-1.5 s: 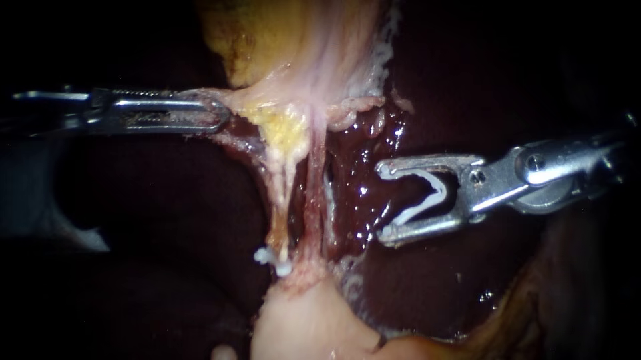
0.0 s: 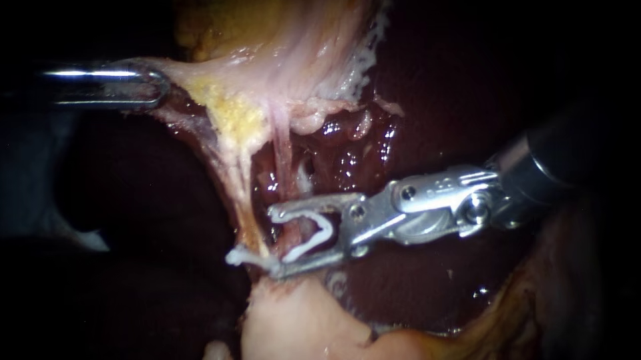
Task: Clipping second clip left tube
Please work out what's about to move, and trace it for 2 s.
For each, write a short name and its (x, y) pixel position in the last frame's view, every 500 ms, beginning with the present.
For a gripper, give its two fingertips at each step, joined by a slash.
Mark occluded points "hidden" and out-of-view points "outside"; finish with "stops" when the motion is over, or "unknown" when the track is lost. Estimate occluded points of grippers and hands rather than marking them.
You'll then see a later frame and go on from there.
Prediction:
white surgical clip: (301, 236) (284, 239) (250, 251) (228, 272) (221, 286)
right gripper: (269, 211)/(272, 274) (254, 213)/(255, 274) (217, 228)/(219, 286) (191, 254)/(194, 311) (184, 277)/(186, 315)

